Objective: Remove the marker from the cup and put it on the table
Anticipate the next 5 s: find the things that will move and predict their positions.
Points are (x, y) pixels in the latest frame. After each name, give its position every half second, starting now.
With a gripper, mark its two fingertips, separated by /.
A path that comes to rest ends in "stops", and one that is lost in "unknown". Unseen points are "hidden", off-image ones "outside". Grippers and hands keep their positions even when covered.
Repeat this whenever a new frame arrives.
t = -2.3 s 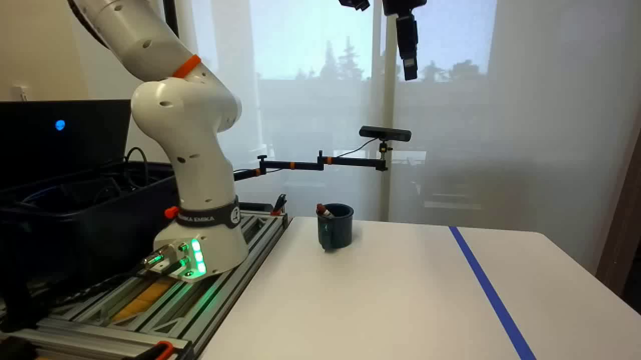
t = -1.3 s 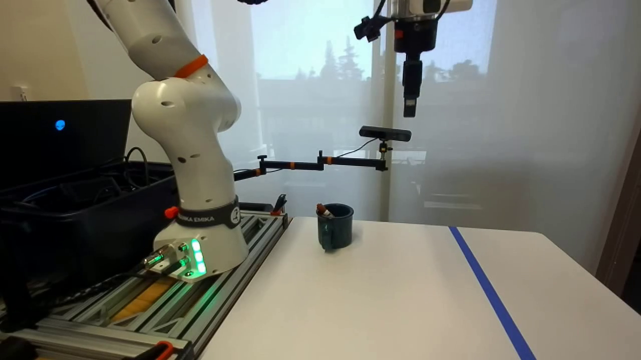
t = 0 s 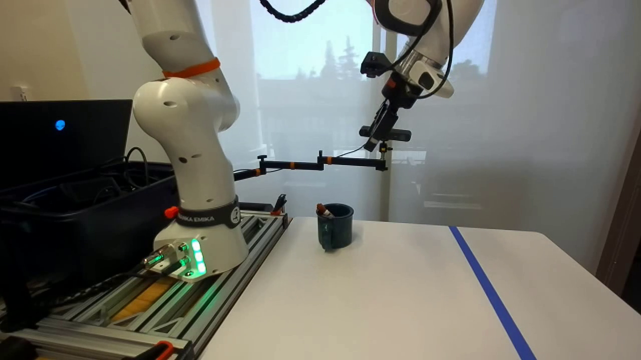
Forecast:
gripper: (367, 150)/(370, 136) (361, 166)/(363, 151) (355, 178)/(356, 163) (355, 188)/(354, 173) (357, 193)/(356, 178) (359, 197)/(357, 182) (352, 203)/(350, 187) (344, 205)/(343, 194) (336, 207)/(336, 201) (330, 212)/(331, 205) (327, 217)/(327, 210)

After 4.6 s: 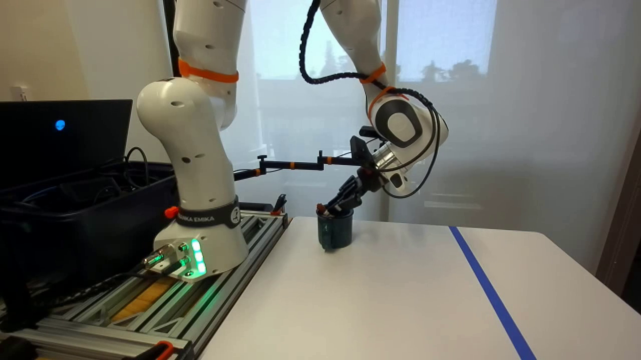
brown Expo marker: (334, 220) (334, 220) (335, 220) (338, 203) (342, 186) (345, 194) (345, 226) (343, 249) (344, 260) (345, 269) (346, 274)
gripper: (330, 212)/(330, 206) (327, 218)/(327, 211) (327, 217)/(327, 213) (331, 203)/(331, 200) (335, 183)/(336, 180) (337, 191)/(338, 188) (335, 222)/(337, 219) (330, 247)/(331, 244) (334, 263)/(336, 259) (334, 269)/(335, 264) (331, 269)/(334, 251)

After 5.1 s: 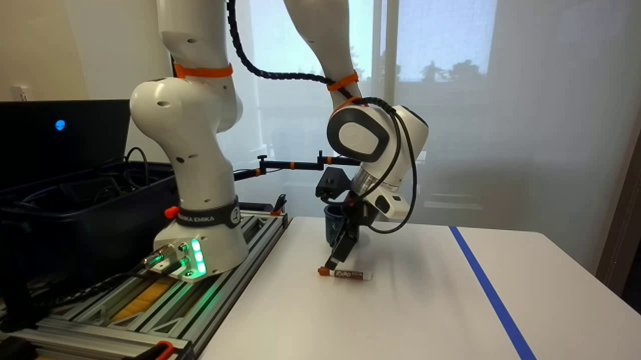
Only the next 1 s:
gripper: (329, 267)/(333, 248) (325, 246)/(329, 227) (323, 248)/(328, 229)

